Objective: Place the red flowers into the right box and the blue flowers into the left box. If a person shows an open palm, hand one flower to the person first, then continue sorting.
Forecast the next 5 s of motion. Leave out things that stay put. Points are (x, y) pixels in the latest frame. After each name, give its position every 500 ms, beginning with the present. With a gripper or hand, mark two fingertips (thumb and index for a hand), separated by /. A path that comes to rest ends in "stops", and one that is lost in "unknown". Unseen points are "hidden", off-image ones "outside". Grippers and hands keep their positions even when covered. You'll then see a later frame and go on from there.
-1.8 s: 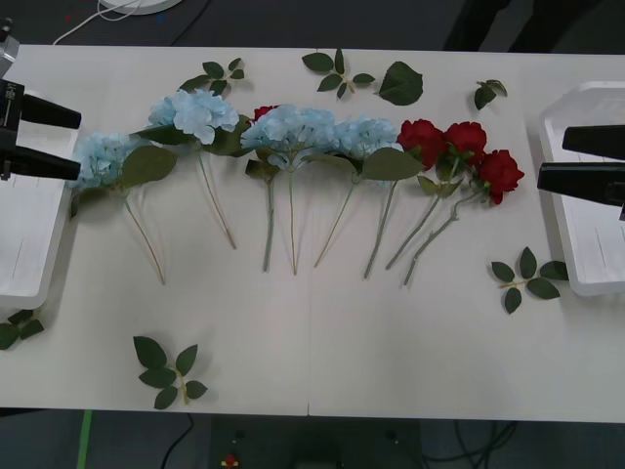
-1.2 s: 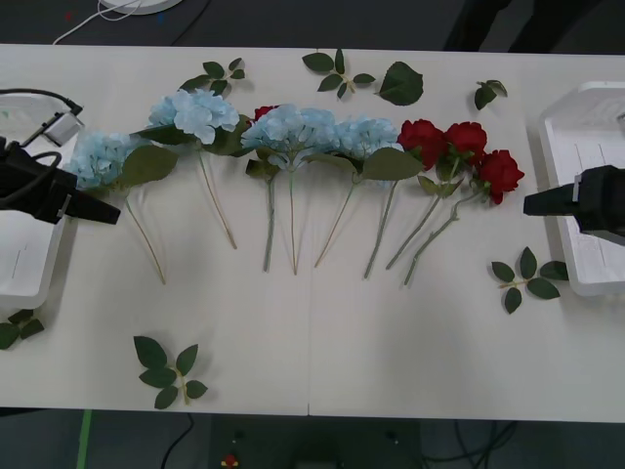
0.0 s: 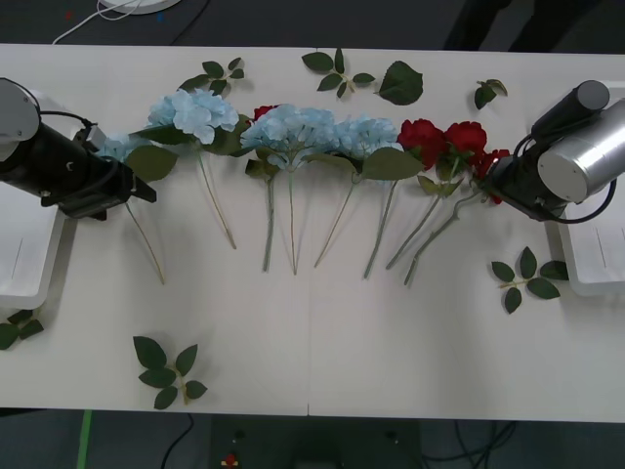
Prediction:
blue hydrangea: (117, 182) (117, 182) (117, 182) (127, 182) (125, 154) (54, 103) (2, 64) (6, 160) (8, 168) (10, 173) (10, 173)
red rose: (478, 195) (478, 195) (478, 195) (475, 195) (473, 200) (531, 157) (594, 110) hidden (622, 149) stops
red rose: (448, 176) (446, 174) (445, 173) (445, 174) (431, 170) stops
left gripper: (155, 196)/(103, 217) (162, 207)/(111, 228) (158, 215)/(119, 231) (136, 222)/(130, 224) (125, 198)/(118, 200) outside outside outside (9, 204)/(9, 209) (34, 188)/(25, 198) (77, 160)/(53, 178)
right gripper: (475, 174)/(482, 193) (450, 185)/(476, 203) (439, 192)/(470, 208) (453, 199)/(465, 205) (461, 199)/(469, 203) (522, 164)/(530, 168) (567, 139)/(575, 143) outside outside outside outside

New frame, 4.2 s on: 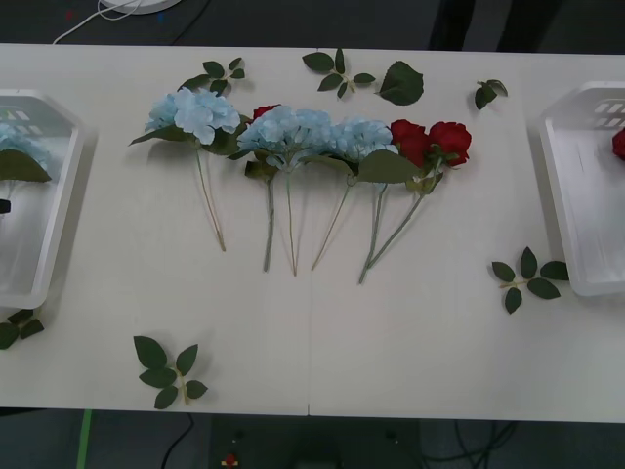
red rose: (433, 174) (433, 174) (433, 174) (433, 174) (433, 174) (433, 174) (435, 177) (430, 156) (444, 107) (491, 68) (538, 30)
left gripper: (9, 204)/(9, 209) (51, 177)/(36, 190) (94, 149)/(64, 171) (140, 128)/(93, 158) (209, 143)/(154, 163) (229, 168)/(175, 179) (227, 175)/(177, 185) (224, 179)/(178, 190) stops
right gripper: outside outside outside (448, 157)/(472, 171) (415, 172)/(442, 185) (408, 179)/(437, 192) (417, 186)/(434, 192) (423, 169)/(430, 172) (442, 120)/(449, 123) (495, 70)/(501, 74) (547, 21)/(554, 25)
human hand: outside outside outside outside outside outside outside (623, 78)/(578, 132) (612, 93)/(563, 136) (588, 87)/(544, 121) (565, 82)/(524, 105)

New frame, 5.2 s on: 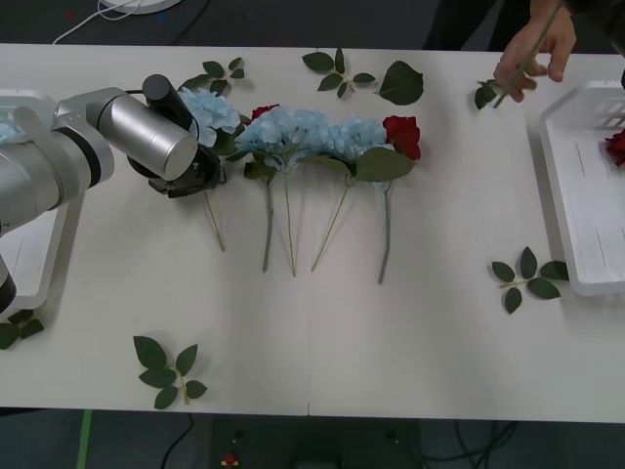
blue hydrangea: (196, 139) (196, 139) (196, 139) (196, 139) (196, 139) (194, 139) (192, 138) (174, 109) (83, 50) (15, 82) (3, 131)
blue hydrangea: (356, 167) (356, 167) (356, 167) (356, 167) (356, 167) (356, 167) (356, 167) (357, 166) (359, 164) (362, 160) (393, 155)
red rose: (394, 174) (394, 174) (394, 174) (394, 174) (394, 174) (394, 174) (394, 174) (394, 174) (394, 174) (395, 166) (429, 141)
left gripper: (224, 180)/(178, 191) (224, 180)/(178, 191) (224, 180)/(178, 191) (224, 180)/(178, 191) (218, 181)/(182, 189) (204, 183)/(189, 187) (198, 183)/(192, 185) (175, 155)/(168, 157) outside outside outside
right gripper: (568, 1)/(575, 5) outside outside (570, 11)/(589, 21) (507, 90)/(530, 106) (439, 156)/(467, 167) (391, 175)/(422, 183) (370, 182)/(402, 188) (379, 185)/(396, 188) (389, 176)/(396, 178) (424, 151)/(431, 153)
human hand: (556, 79)/(517, 99) (561, 49)/(532, 76) (566, 19)/(547, 54) outside outside outside outside outside outside outside outside

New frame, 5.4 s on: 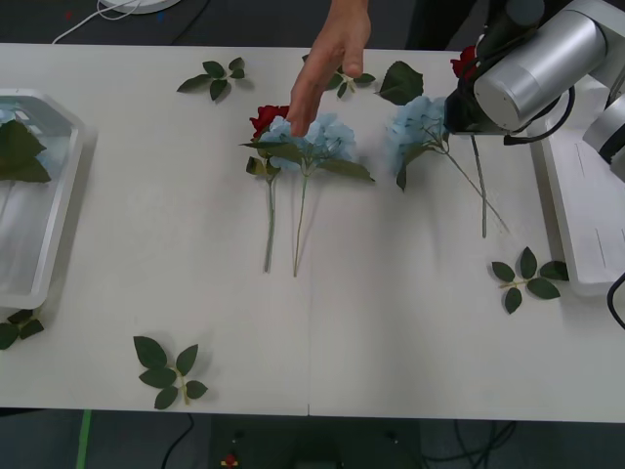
red rose: (474, 114) (478, 145) (479, 143) (479, 143) (479, 143) (479, 143) (478, 137) (474, 123) (482, 98) (508, 54) (471, 34)
right gripper: (468, 126)/(476, 128) (455, 125)/(493, 131) (504, 121)/(535, 133) (488, 137)/(517, 144) (472, 152)/(500, 155) (467, 162)/(486, 163) (474, 158)/(481, 159) (474, 144)/(481, 145) (482, 113)/(489, 115) (503, 57)/(509, 62) (466, 27)/(472, 32)
human hand: (353, 75)/(299, 133) (368, 68)/(310, 131) (374, 64)/(315, 128) (377, 59)/(318, 123) (379, 53)/(320, 119) (382, 49)/(322, 116) (382, 50)/(323, 116) (381, 52)/(323, 117) (380, 54)/(323, 119) (381, 55)/(323, 119) (407, 64)/(371, 112)

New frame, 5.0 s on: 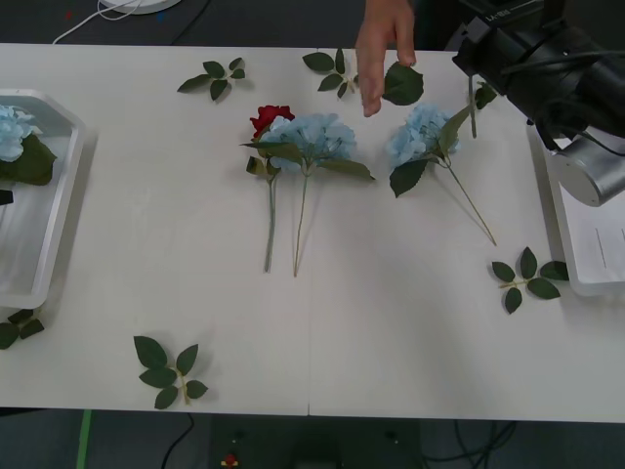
blue hydrangea: (432, 156) (432, 156) (432, 156) (432, 156) (432, 156) (432, 156) (432, 156) (430, 156) (429, 156) (426, 151) (417, 124)
red rose: (471, 34) (440, 24) (428, 15) hidden hidden hidden hidden hidden hidden hidden hidden
left gripper: (12, 194)/(12, 200) (12, 194)/(12, 200) (12, 194)/(12, 200) (12, 194)/(12, 200) outside outside outside outside outside (263, 163)/(206, 173) (264, 163)/(207, 174)
right gripper: (466, 27)/(472, 32) (438, 13)/(443, 19) (422, 6)/(450, 9) (409, 15)/(452, 7) (416, 57)/(454, 45) (431, 112)/(463, 103) (447, 168)/(471, 161) (446, 178)/(464, 174) (441, 177)/(452, 174) (436, 173)/(444, 172) (428, 148)/(436, 146)
human hand: (407, 64)/(371, 112) (444, 61)/(439, 79) (434, 36)/(428, 52) outside outside outside outside outside outside outside outside

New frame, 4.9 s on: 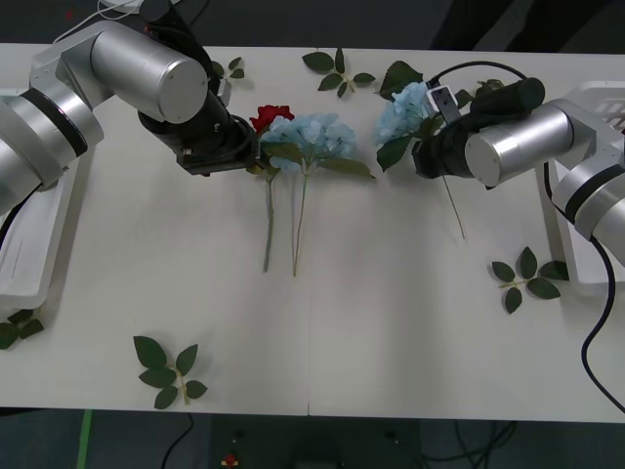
blue hydrangea: (418, 136) (414, 74) (370, 55) (337, 44) (321, 44) (308, 47) (302, 49) (302, 48) (302, 46) stops
left gripper: (264, 164)/(208, 175) (264, 157)/(203, 169) (204, 110)/(198, 135) (175, 98)/(197, 128) (204, 121)/(214, 145) (250, 120)/(242, 144) (287, 132)/(274, 156) (321, 140)/(309, 163) (336, 138)/(327, 157) (334, 142)/(331, 151) (333, 144)/(332, 149)
right gripper: (432, 159)/(439, 158) (416, 103)/(420, 97) (359, 74)/(362, 69) (316, 55)/(319, 50) (298, 54)/(301, 49) (285, 59)/(287, 55) (279, 63)/(281, 58) (278, 61)/(280, 56) (279, 59)/(281, 54) (279, 58)/(282, 53) (278, 60)/(290, 50)

